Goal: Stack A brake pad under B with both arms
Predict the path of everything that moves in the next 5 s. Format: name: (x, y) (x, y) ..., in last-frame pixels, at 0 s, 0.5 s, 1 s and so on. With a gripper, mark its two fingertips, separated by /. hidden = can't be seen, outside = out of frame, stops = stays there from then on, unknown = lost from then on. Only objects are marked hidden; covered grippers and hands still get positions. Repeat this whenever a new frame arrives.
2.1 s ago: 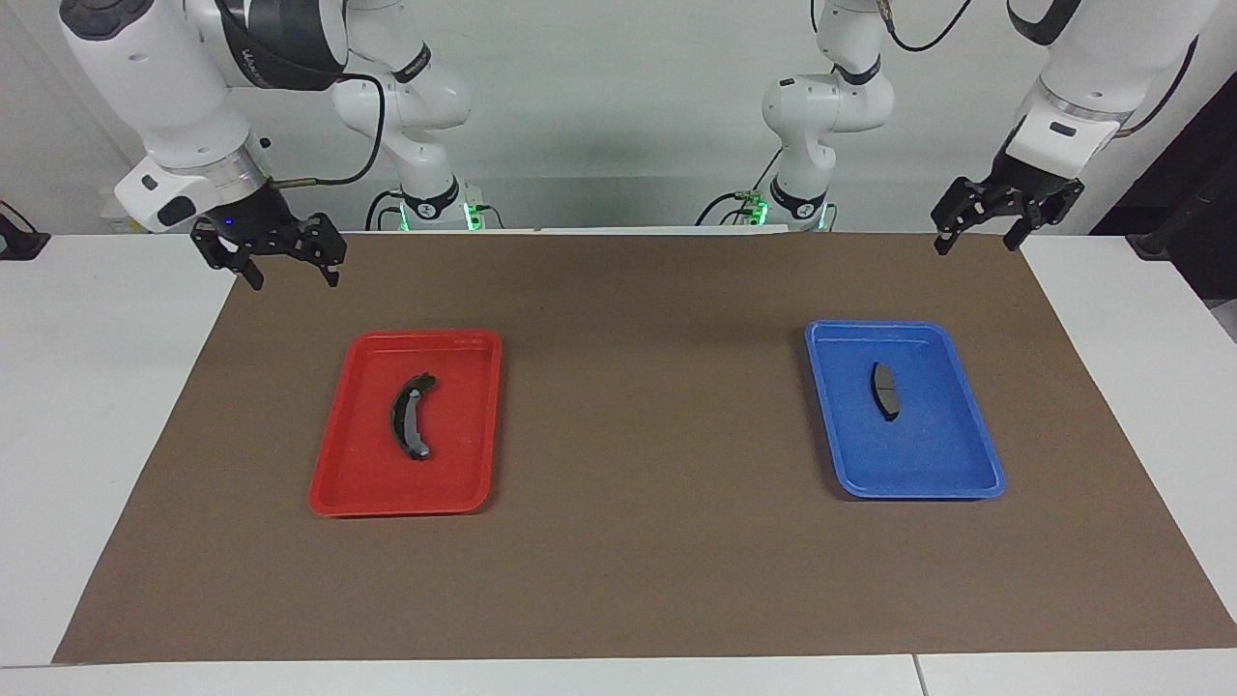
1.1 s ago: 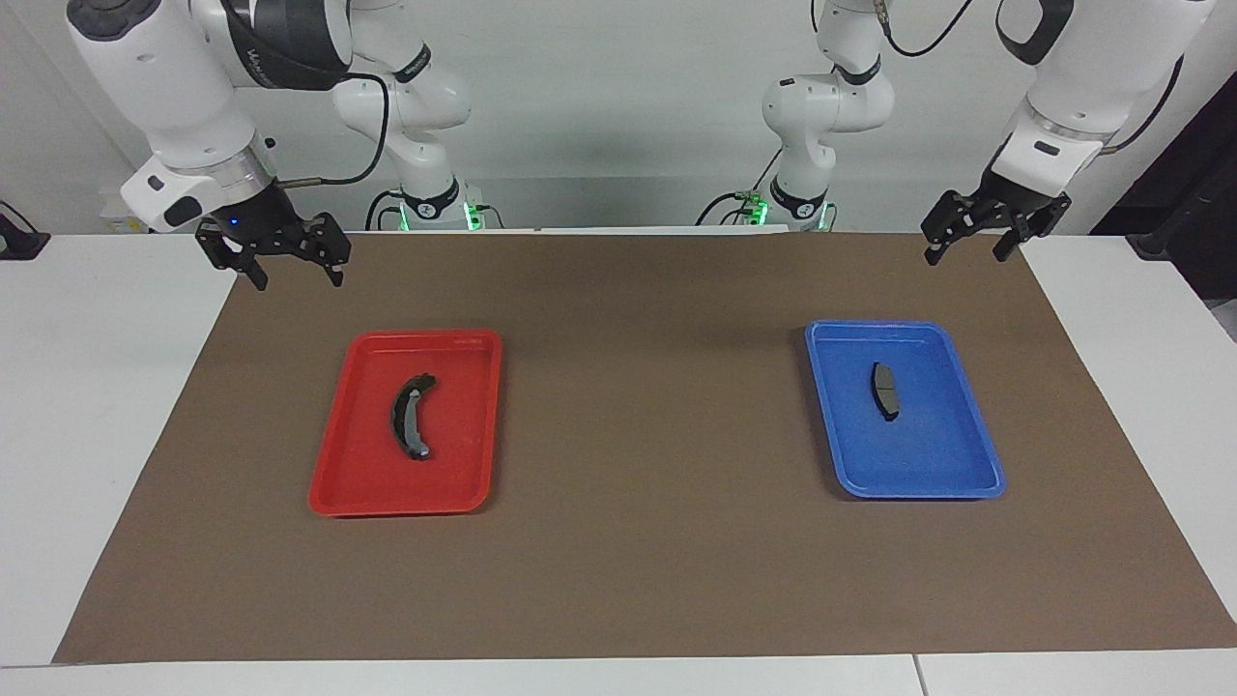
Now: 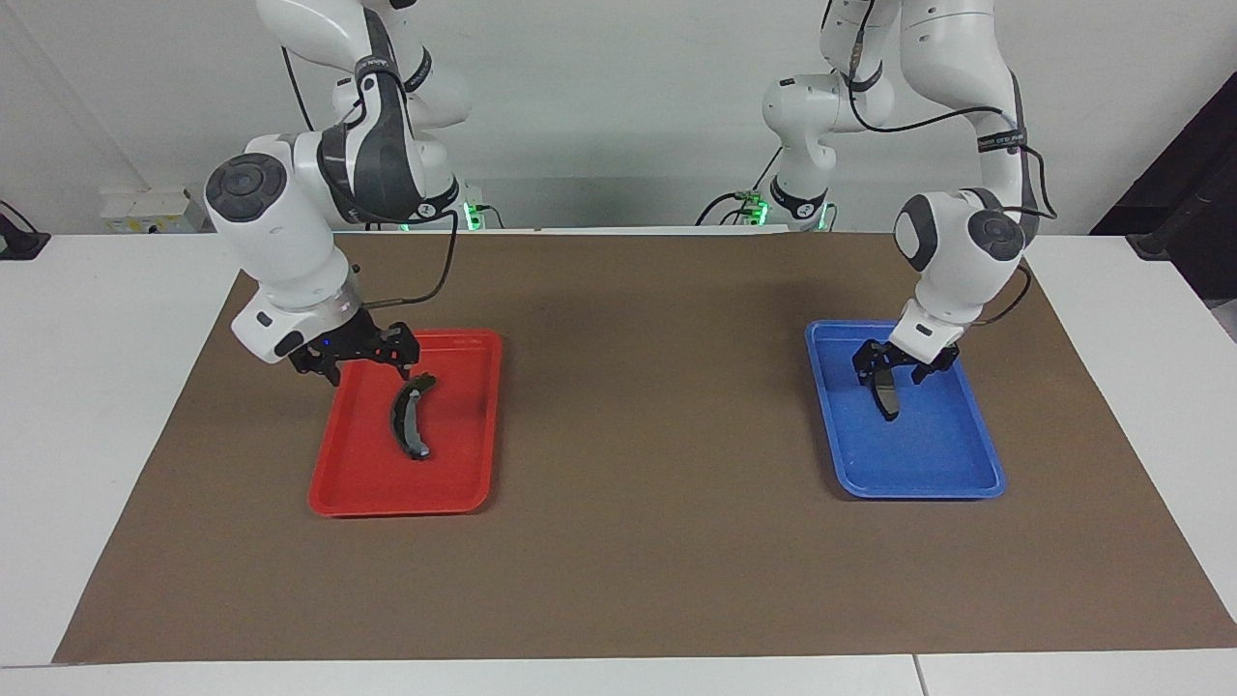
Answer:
small dark brake pad: (885, 391) (885, 391) (887, 392) (893, 394) (891, 396) (776, 378) (677, 357) (623, 380) (606, 398) stops
robot's left gripper: (864, 383)/(914, 382) (856, 391)/(903, 390) (870, 390)/(894, 390) (883, 390)/(902, 390) (885, 390)/(907, 389) (758, 370)/(780, 368) (660, 343)/(682, 339) (604, 383)/(624, 380) (591, 398)/(611, 394) stops
robot's right gripper: (340, 381)/(404, 376) (360, 405)/(419, 400) (373, 419)/(424, 416) (385, 421)/(430, 418) (387, 421)/(427, 418) (387, 421)/(424, 418) (390, 422)/(421, 419) (393, 421)/(419, 419) (390, 421)/(415, 419) (389, 415)/(414, 412) (384, 409)/(410, 404)

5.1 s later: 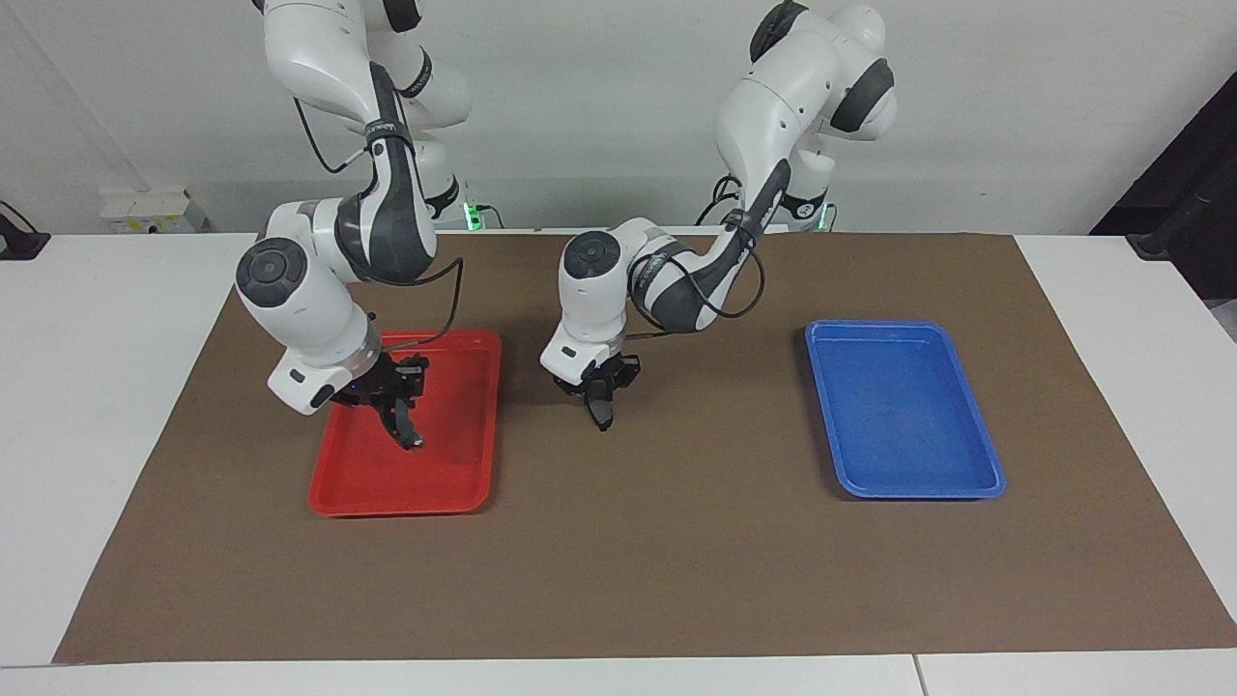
long curved brake shoe: (400, 406) (405, 405) (452, 396) (572, 388) (596, 394) stops
robot's left gripper: (585, 403)/(606, 400) (592, 414)/(630, 406) (654, 390)/(712, 375) (798, 322)/(863, 310) (935, 262)/(998, 254) (944, 235)/(1006, 228) (926, 241)/(988, 235) (915, 242)/(978, 237) stops
robot's right gripper: (383, 409)/(410, 404) (385, 409)/(412, 404) (427, 403)/(454, 395) (543, 384)/(569, 379) (599, 403)/(623, 399) (584, 408)/(607, 402) (581, 408)/(605, 402) (580, 407)/(603, 402) (579, 405)/(602, 400) (574, 404)/(615, 393) (556, 402)/(610, 390)

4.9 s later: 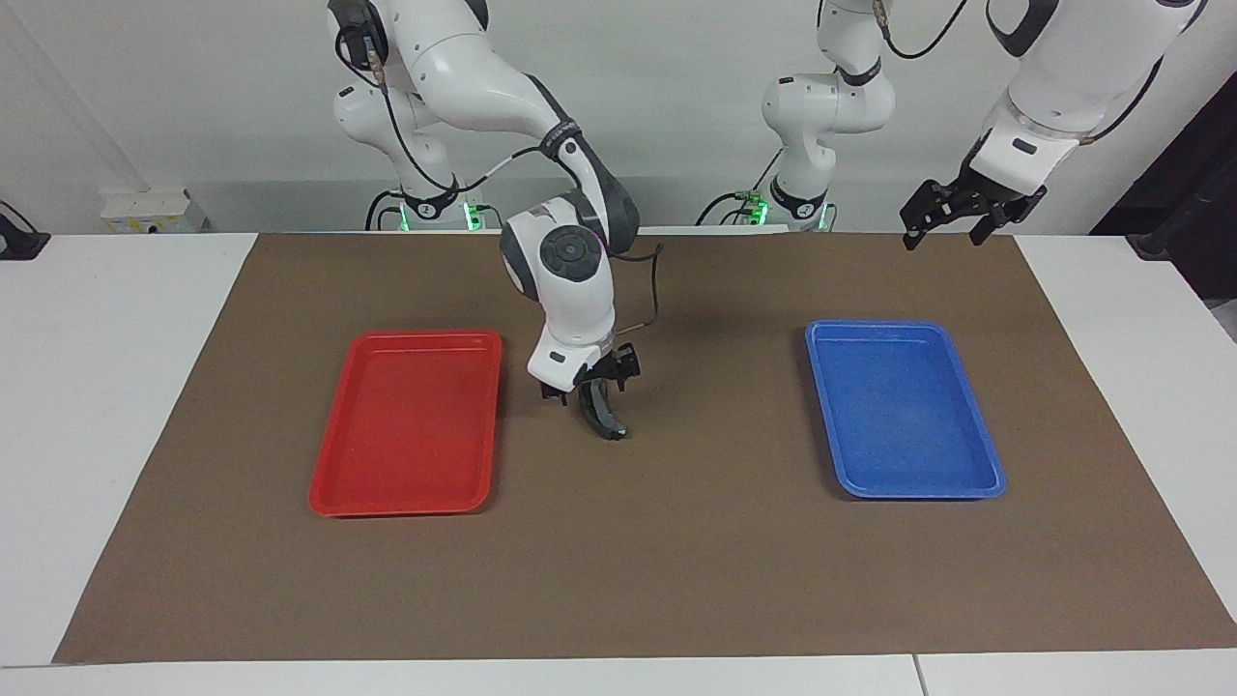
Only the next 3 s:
robot's right gripper: (567, 402)/(619, 390) (452, 385)/(513, 381) (336, 332)/(401, 332) (278, 281)/(346, 282) (269, 274)/(336, 276) (256, 271)/(323, 275) (244, 253)/(312, 258)

